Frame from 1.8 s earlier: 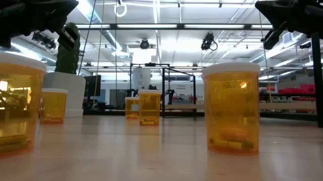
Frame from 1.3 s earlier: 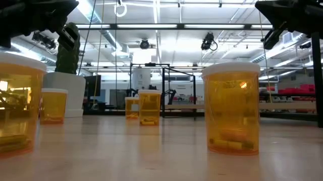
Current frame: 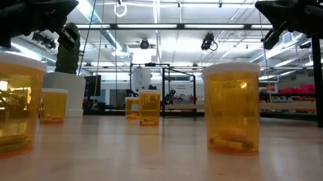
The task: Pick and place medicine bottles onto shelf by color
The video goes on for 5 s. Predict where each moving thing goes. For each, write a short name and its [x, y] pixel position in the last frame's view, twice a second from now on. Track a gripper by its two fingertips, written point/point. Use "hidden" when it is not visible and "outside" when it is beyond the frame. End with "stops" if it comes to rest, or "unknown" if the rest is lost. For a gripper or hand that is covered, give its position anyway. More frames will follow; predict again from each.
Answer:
robot's left gripper: [79, 4]/[77, 2] [84, 6]/[82, 3] outside outside outside outside outside outside outside stops
robot's right gripper: [254, 6]/[254, 7] [254, 6]/[254, 7] [252, 9]/[252, 10] outside [201, 17]/[201, 17] [186, 11]/[186, 12] [197, 31]/[204, 44] [213, 59]/[227, 72] [211, 69]/[226, 78] [217, 71]/[234, 79] [219, 75]/[238, 80]

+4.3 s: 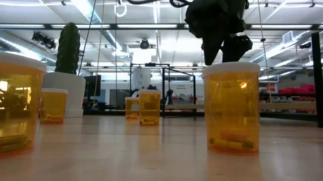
robot's right gripper: [210, 66]/[226, 77] [220, 74]/[239, 80] [213, 72]/[233, 80] [210, 69]/[231, 78] [211, 69]/[225, 77] [223, 87]/[237, 93] [226, 94]/[239, 99] [228, 95]/[238, 99] [234, 88]/[242, 92] [234, 62]/[243, 65] [253, 65]/[262, 65]

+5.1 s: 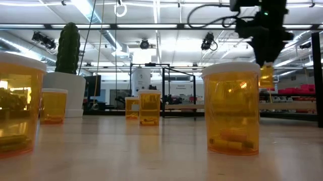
amber medicine bottle with white cap: [264, 75] [287, 85] [286, 86] [288, 89] [289, 91] [290, 90] [292, 91] stops
robot's right gripper: [262, 70]/[271, 69] [281, 78]/[291, 78] [281, 80]/[288, 79] [284, 84]/[290, 83] [288, 88]/[293, 87] [288, 85]/[294, 84] [289, 85]/[296, 84] [286, 79]/[296, 78] [249, 49]/[261, 56] [200, 30]/[212, 44] [173, 35]/[180, 49]

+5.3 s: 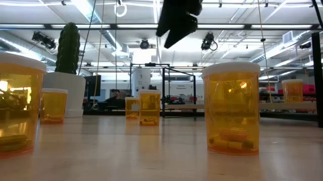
amber medicine bottle with white cap: [150, 108] [150, 108] [150, 108] [150, 108] [150, 108] [150, 108] [150, 108] [151, 108] [177, 86] [205, 53] [238, 44]
robot's right gripper: [158, 37]/[165, 48] [145, 61]/[155, 69] [145, 79]/[157, 84] [139, 85]/[155, 91] [143, 92]/[160, 97] [143, 93]/[160, 98] [141, 91]/[156, 96] [144, 91]/[157, 95] [170, 69]/[180, 74] [192, 36]/[202, 41] [234, 33]/[245, 37]

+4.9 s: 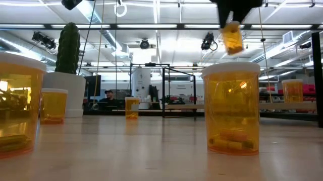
amber medicine bottle with white cap: [232, 38] [262, 65] [279, 82] [283, 88] [282, 88] [280, 88] [279, 88] [279, 88] [281, 88] stops
robot's left gripper: [95, 0]/outside [96, 0]/outside outside outside stops
robot's right gripper: [225, 29]/[236, 33] [261, 57]/[271, 60] [274, 77]/[282, 79] [274, 79]/[282, 80] [271, 75]/[280, 77] [273, 75]/[284, 78] [268, 65]/[279, 70] [257, 68]/[270, 74] [252, 80]/[265, 85] [253, 76]/[266, 82] [201, 48]/[211, 63]

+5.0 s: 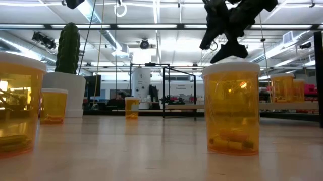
amber medicine bottle with white cap: [232, 109] [232, 109] [232, 109] [232, 109] [232, 109] [232, 109] [232, 109] [232, 109] [232, 109] [232, 109] [227, 89]
robot's left gripper: outside [97, 7]/outside [92, 28]/[89, 16] [61, 46]/[56, 37] [64, 46]/[60, 34] [63, 46]/[60, 33] [63, 46]/[60, 33] [64, 46]/[61, 33] stops
robot's right gripper: [201, 48]/[211, 63] [211, 15]/[213, 37] [225, 7]/[222, 31] [238, 12]/[227, 43] outside/[214, 45] [260, 41]/[214, 74] [260, 35]/[212, 65] [260, 78]/[212, 91] [244, 74]/[210, 87] [241, 75]/[212, 86] [229, 56]/[212, 75]

